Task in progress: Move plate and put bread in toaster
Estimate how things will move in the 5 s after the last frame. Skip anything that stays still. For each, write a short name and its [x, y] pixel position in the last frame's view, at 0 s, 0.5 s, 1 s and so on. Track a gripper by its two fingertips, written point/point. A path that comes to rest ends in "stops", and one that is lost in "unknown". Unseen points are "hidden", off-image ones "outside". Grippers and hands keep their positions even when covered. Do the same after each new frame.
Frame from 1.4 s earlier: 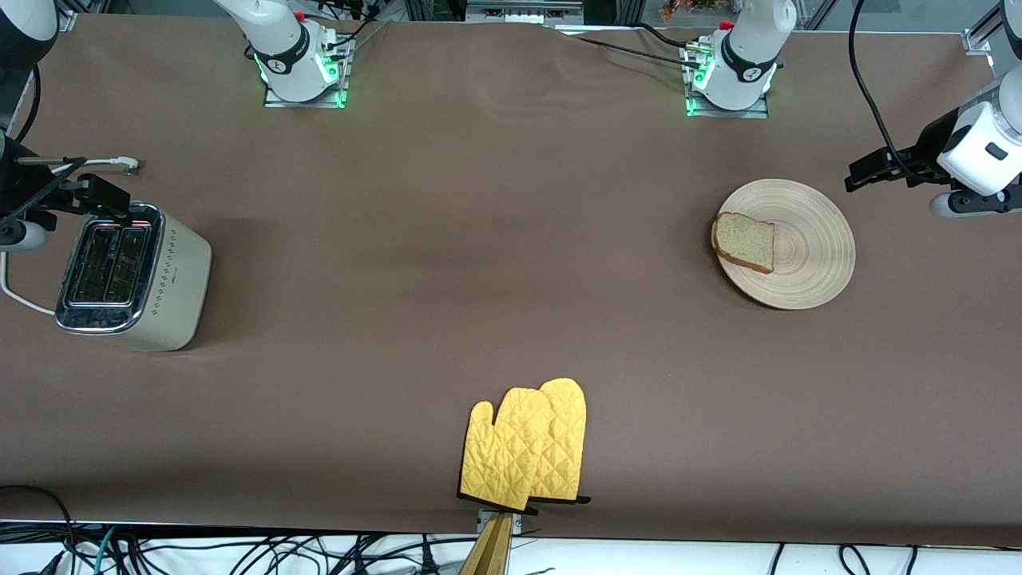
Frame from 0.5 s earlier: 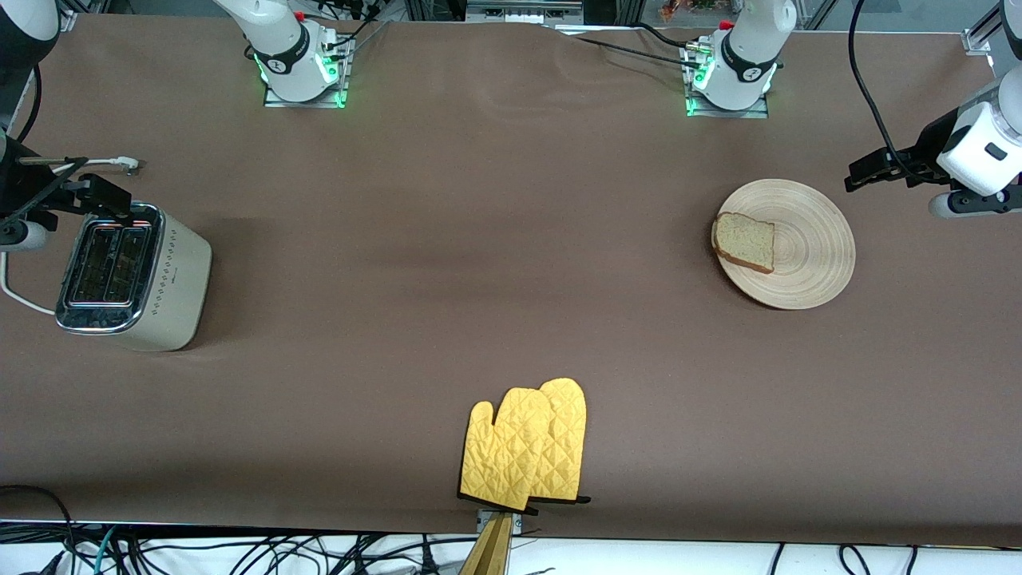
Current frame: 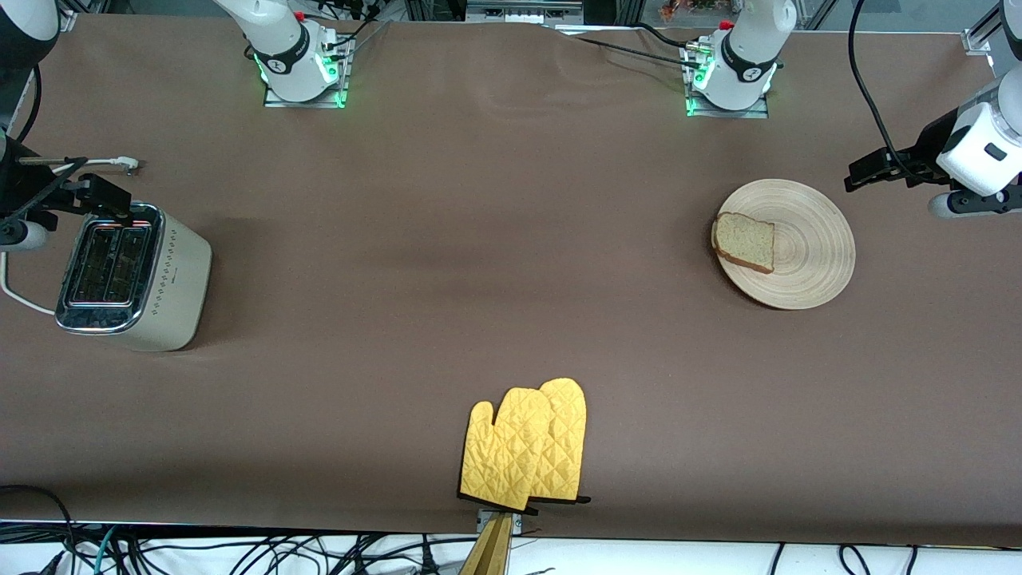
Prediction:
robot's left gripper: [849, 185]/[904, 181] [848, 185]/[904, 181] [845, 187]/[901, 182] [834, 191]/[887, 186] [828, 198]/[880, 193] [801, 215]/[850, 208] [750, 228]/[795, 223] [705, 230]/[747, 227] [751, 242]/[793, 239] [824, 230]/[857, 235] [853, 231]/[873, 243]

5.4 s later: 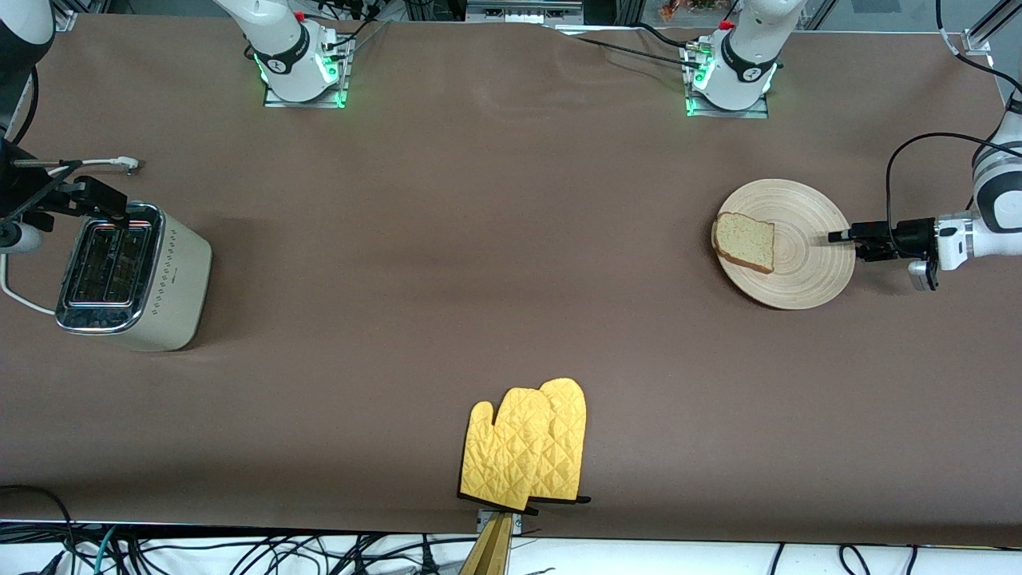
round wooden plate: [784, 243] [782, 243] [780, 244] [774, 248] [763, 254] [726, 266] [644, 278] [555, 276] [505, 275] stops
slice of bread: [744, 241] [741, 241] [738, 242] [731, 246] [720, 252] [682, 263] [600, 273] [513, 276] [463, 278] stops
robot's left gripper: [829, 238]/[839, 252] [819, 237]/[824, 247] [814, 240]/[816, 244] [815, 241]/[816, 243] [801, 256]/[802, 258] [778, 267]/[778, 269] [689, 281]/[690, 283] [585, 278]/[587, 280] [545, 270]/[548, 271] [548, 279]/[556, 281] [626, 311]/[641, 313]
robot's right gripper: [54, 225]/[124, 223] [54, 225]/[124, 223] [54, 225]/[124, 223] [54, 225]/[124, 223] [54, 225]/[124, 223] [52, 225]/[122, 223] [47, 224]/[117, 223] [41, 225]/[112, 224] [46, 229]/[117, 228] [107, 243]/[169, 241] [240, 267]/[288, 276]

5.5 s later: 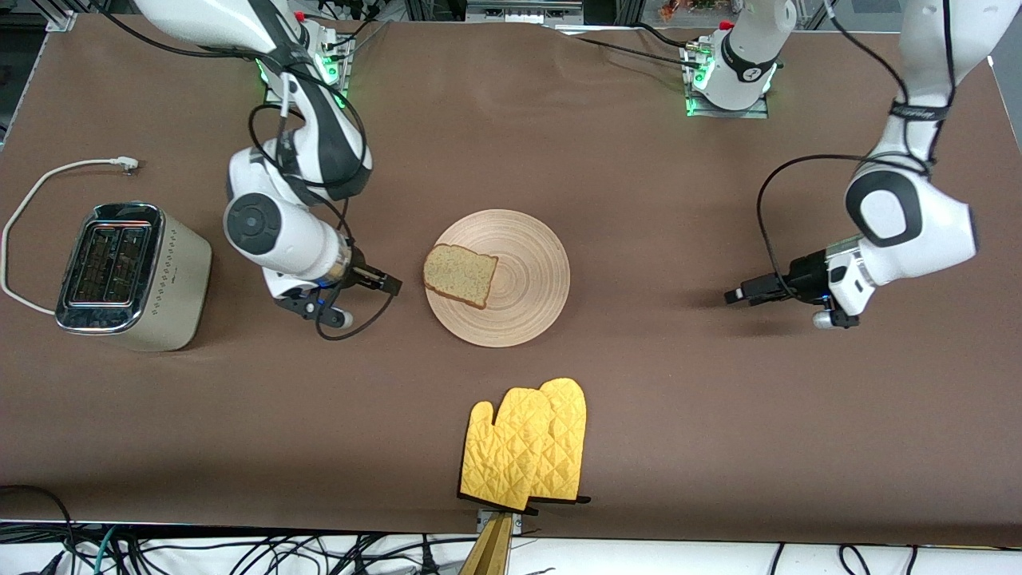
slice of bread: [460, 275] [460, 275] [460, 275] [461, 276] [462, 276] [415, 279] [367, 283] [279, 275] [165, 258] [106, 254] [86, 257]
robot's left gripper: [726, 299]/[747, 301] [763, 267]/[803, 268] [837, 219]/[895, 216] [851, 218]/[912, 214] [846, 219]/[905, 215] stops
robot's right gripper: [351, 273]/[392, 288] [394, 273]/[432, 289] [409, 266]/[446, 282] [416, 258]/[454, 272] [427, 260]/[445, 267] [440, 259]/[443, 260] [378, 262]/[381, 263] [238, 261]/[241, 262] [118, 244]/[122, 245] [55, 237]/[60, 237] [32, 247]/[37, 247]

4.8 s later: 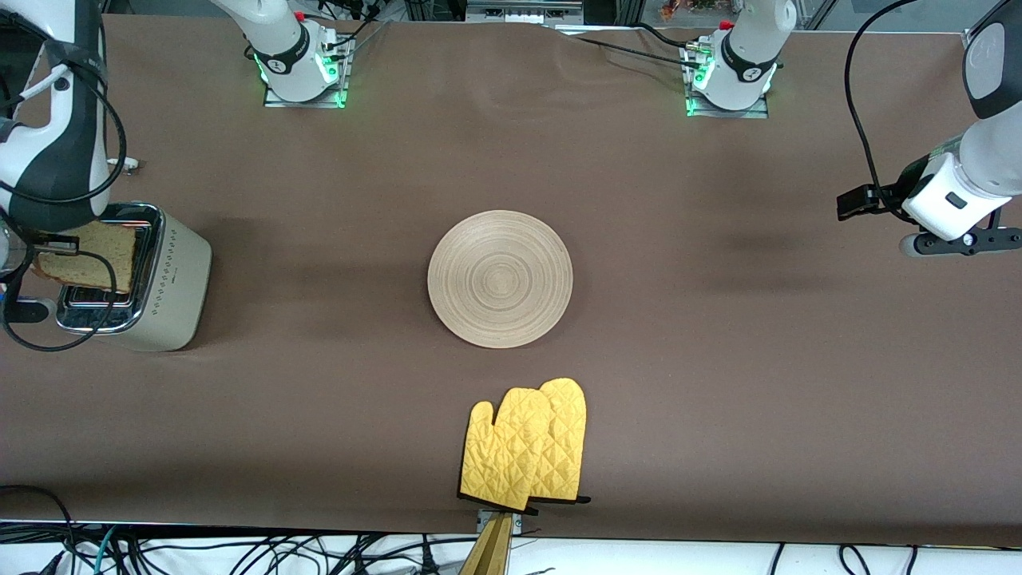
slice of bread: [86, 256] [86, 259] [86, 263] [86, 267] [86, 267] [91, 262] [94, 257] [97, 259] [99, 264] [101, 268] [112, 270]
robot's right gripper: [39, 240]/[44, 241] [38, 256]/[43, 256] [45, 263]/[50, 263] [32, 252]/[36, 253] [34, 251]/[39, 251] [38, 241]/[43, 241] [40, 233]/[44, 233] [40, 236]/[44, 237] [52, 257]/[56, 257] [53, 264]/[58, 265] [23, 267]/[78, 270]

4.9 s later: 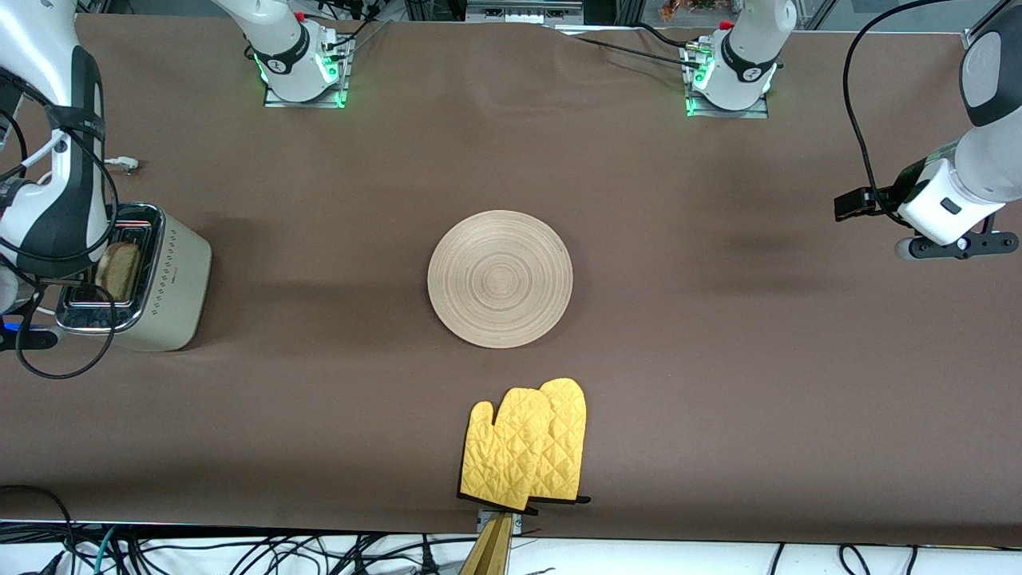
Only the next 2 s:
robot's left gripper: [839, 214]/[896, 211] [839, 214]/[896, 211] [834, 214]/[891, 211] [855, 199]/[915, 195] [863, 201]/[924, 198]
robot's right gripper: [31, 266]/[76, 268] [11, 272]/[83, 276] [33, 266]/[100, 268] [91, 263]/[155, 256] [64, 241]/[129, 235]

